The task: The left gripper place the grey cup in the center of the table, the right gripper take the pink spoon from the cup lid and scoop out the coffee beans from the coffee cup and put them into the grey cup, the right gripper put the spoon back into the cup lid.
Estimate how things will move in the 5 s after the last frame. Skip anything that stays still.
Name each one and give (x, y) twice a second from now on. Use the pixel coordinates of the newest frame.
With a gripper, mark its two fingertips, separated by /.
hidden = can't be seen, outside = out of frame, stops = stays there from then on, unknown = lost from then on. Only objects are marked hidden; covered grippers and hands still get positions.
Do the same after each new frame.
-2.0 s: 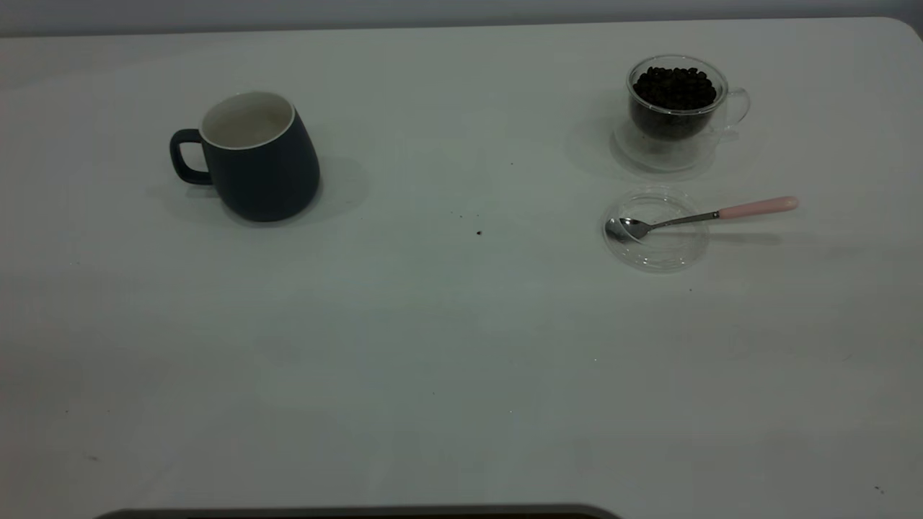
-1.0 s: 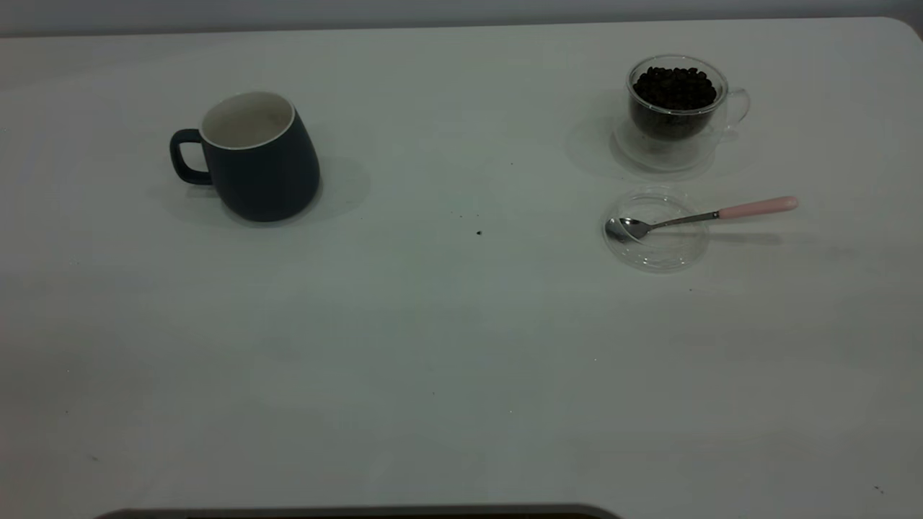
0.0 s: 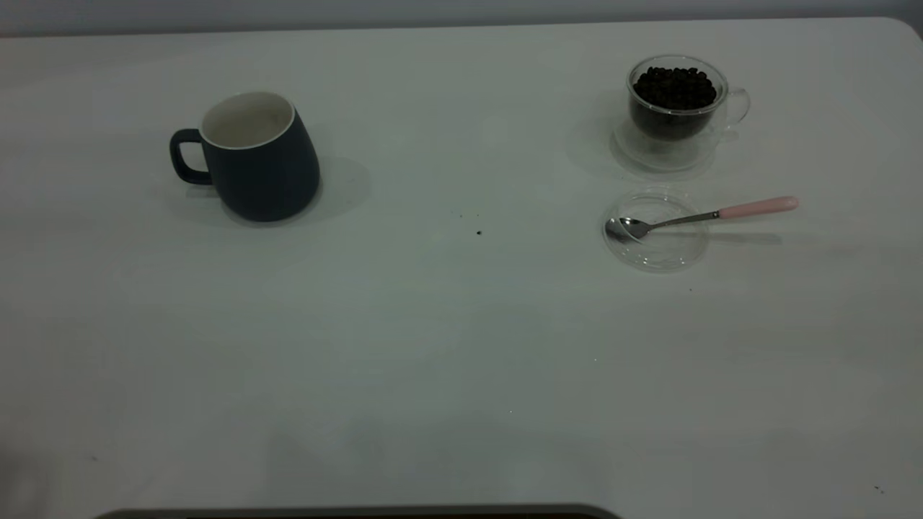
dark grey mug: (254, 156) (254, 156) (254, 156) (254, 156) (254, 156) (260, 156) (290, 159) (395, 170) (410, 170) stops
robot's left gripper: outside outside outside outside/(21, 49) (90, 89)/(101, 137) (164, 128)/(167, 175) (239, 142)/(236, 190) (343, 149)/(341, 199) (327, 125)/(328, 174) outside outside

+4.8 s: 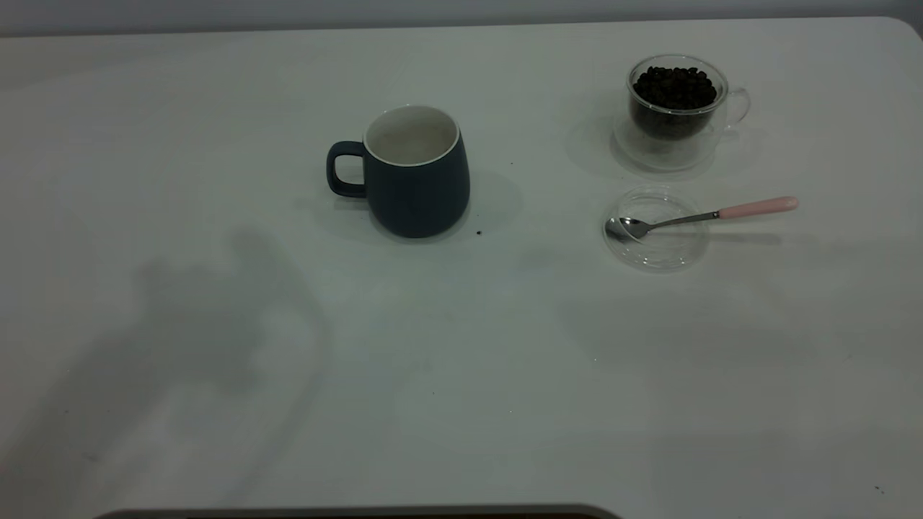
robot's right gripper: outside outside outside outside outside outside outside outside outside outside (882, 106)/outside

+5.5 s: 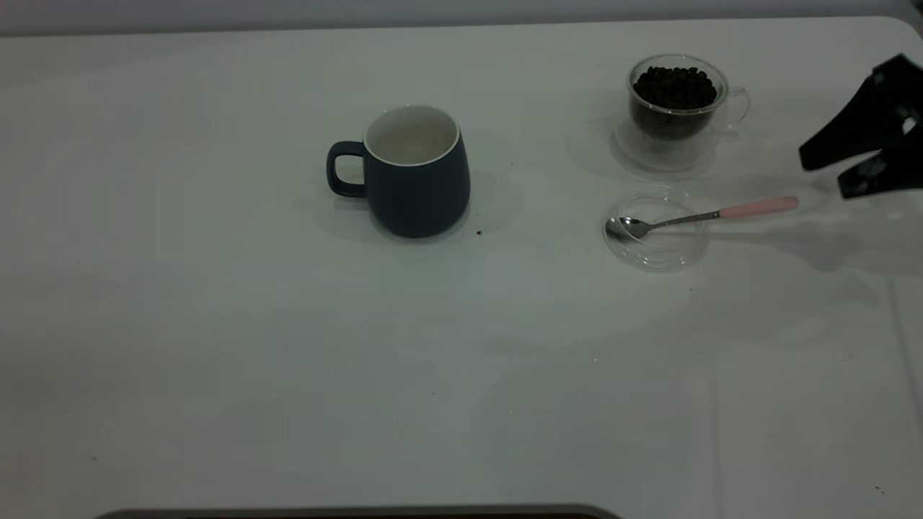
pink-handled spoon: (701, 218) (701, 218) (701, 218) (701, 218) (701, 218) (707, 208) (745, 119) (764, 39) (748, 71) stops
robot's right gripper: (805, 158)/(842, 185) (773, 203)/(804, 232) (755, 185)/(780, 215) (738, 188)/(760, 221) (741, 195)/(755, 219) (748, 198)/(751, 203) (799, 113)/(802, 117) outside (792, 54)/(797, 59) (784, 58)/(789, 63) (797, 55)/(801, 61)

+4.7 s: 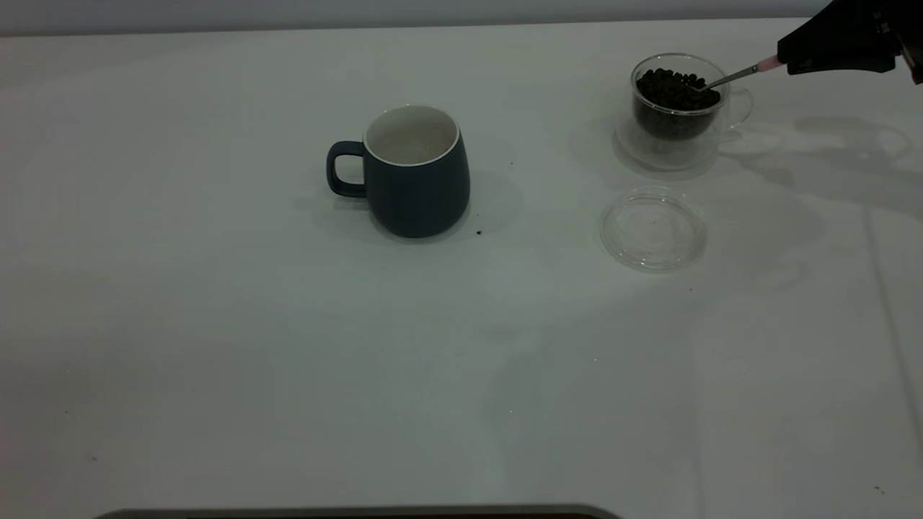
pink-handled spoon: (741, 74) (754, 67) (751, 56) (771, 33) (755, 22) (672, 26) (572, 31) (504, 55) (497, 73) (500, 44) (531, 10)
robot's right gripper: (784, 57)/(788, 63) (803, 51)/(806, 58) (802, 41)/(805, 49) (829, 22)/(831, 31) (818, 9)/(819, 19) (725, 13)/(727, 22) (629, 15)/(632, 25) (550, 34)/(553, 43) (539, 54)/(544, 61) (554, 10)/(559, 12) outside

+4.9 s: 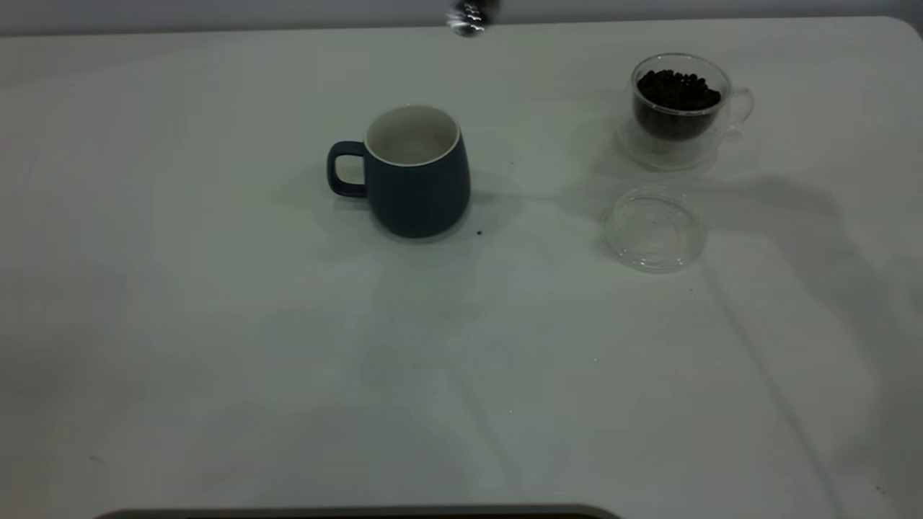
pink-handled spoon: (487, 3) (749, 48) (729, 98) (708, 148) (688, 198) (695, 204) (707, 209) stops
clear cup lid: (653, 231) (653, 231) (652, 231) (651, 231) (650, 231) (649, 231) (663, 234) (683, 237) (692, 238) stops
robot's right gripper: outside (818, 12)/(823, 15) (768, 145)/(772, 150) (749, 156)/(753, 161) (734, 179)/(739, 185) (737, 188)/(747, 198) (749, 178)/(784, 196) (764, 55)/(806, 58) outside outside outside

